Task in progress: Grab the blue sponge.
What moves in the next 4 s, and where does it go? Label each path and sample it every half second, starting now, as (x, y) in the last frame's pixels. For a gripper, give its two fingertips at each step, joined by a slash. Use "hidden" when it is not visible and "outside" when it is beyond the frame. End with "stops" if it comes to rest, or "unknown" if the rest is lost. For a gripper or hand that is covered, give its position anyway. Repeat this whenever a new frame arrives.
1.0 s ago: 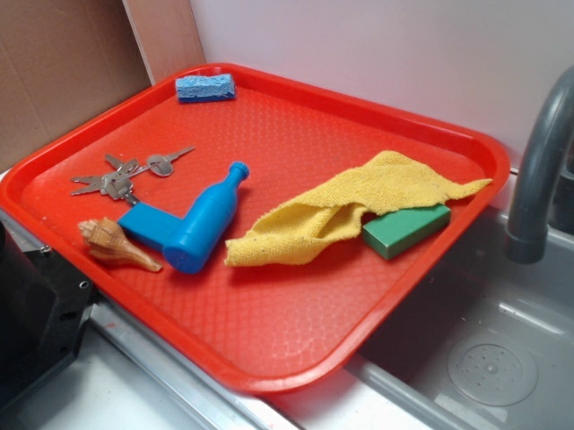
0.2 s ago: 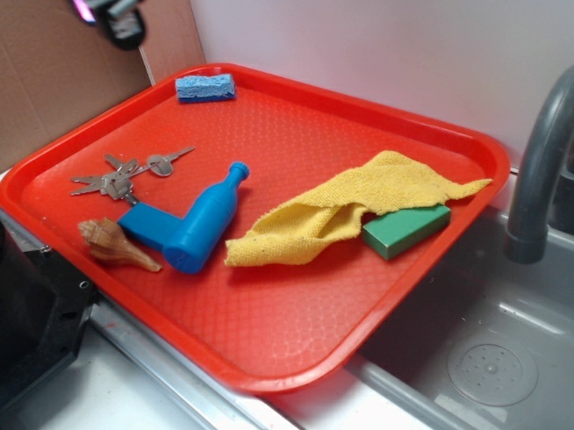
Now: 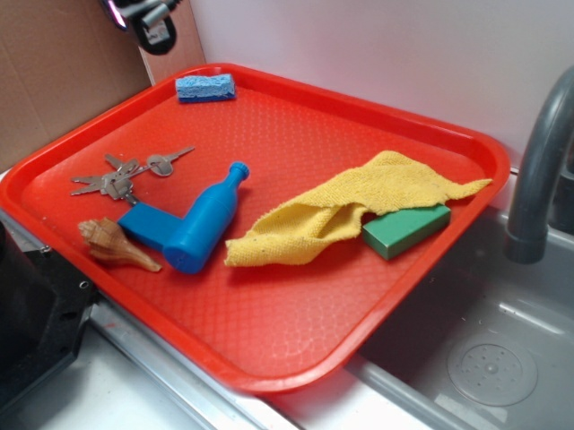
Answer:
blue sponge: (205, 89) (205, 89) (205, 89) (205, 89) (205, 89) (205, 91) (204, 95) (194, 87) (152, 32)
robot's right gripper: (135, 24)/(161, 39) (135, 23)/(161, 38) (191, 55)/(208, 79) (200, 40)/(215, 64) (193, 52)/(201, 78) (199, 72)/(206, 99) (211, 91)/(218, 112) (206, 84)/(213, 101) (152, 29)/(169, 38)

